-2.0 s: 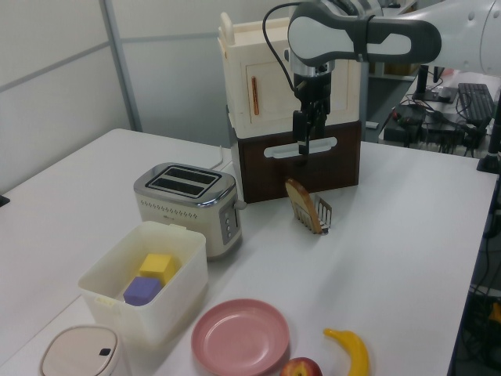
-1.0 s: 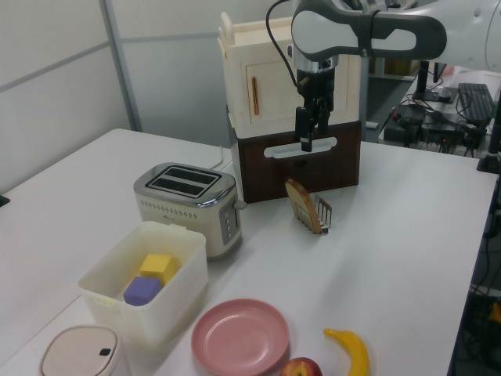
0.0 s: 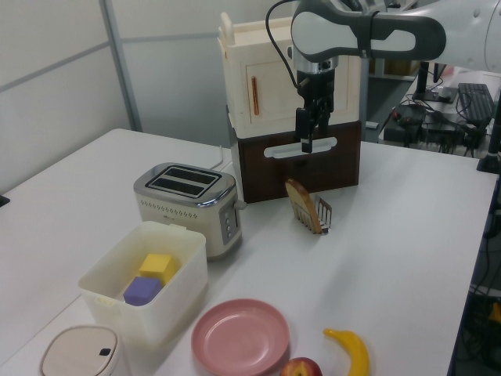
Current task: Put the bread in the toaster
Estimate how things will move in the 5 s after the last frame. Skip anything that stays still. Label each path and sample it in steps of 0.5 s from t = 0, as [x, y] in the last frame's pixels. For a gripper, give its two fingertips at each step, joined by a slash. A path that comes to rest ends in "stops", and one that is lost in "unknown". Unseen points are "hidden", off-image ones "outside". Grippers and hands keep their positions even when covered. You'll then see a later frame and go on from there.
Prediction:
slice of bread: [303, 206] [303, 206] [303, 206] [303, 206] [303, 206] [303, 206] [301, 199] [299, 185] [278, 156] [234, 136] [198, 142]
gripper: [323, 135]/[307, 151] [325, 136]/[308, 152] [331, 149]/[306, 162] [322, 161]/[294, 172] [315, 173]/[289, 184] [306, 183]/[291, 190] [299, 185]/[297, 186] [298, 166]/[295, 167] [282, 133]/[279, 133] [239, 117]/[237, 117] [198, 125]/[195, 126]

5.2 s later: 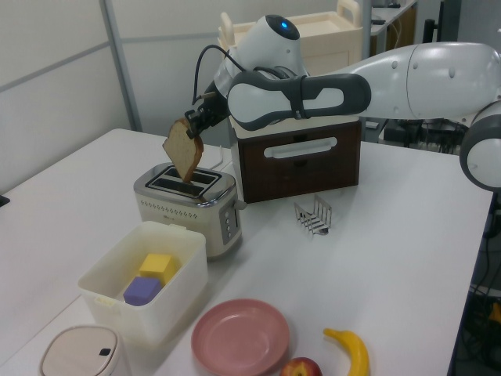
slice of bread: [184, 149] [188, 149] [197, 151] [204, 153] [207, 156] [198, 168] [191, 178] stops
gripper: [193, 134]/[191, 135] [196, 134]/[194, 135] [205, 136]/[203, 137] [213, 143]/[211, 144] [222, 142]/[220, 143] [222, 145]/[214, 149] [222, 147]/[209, 154] [253, 134]/[235, 147] [302, 126]/[286, 142] [307, 128]/[289, 143] [299, 134]/[279, 150]

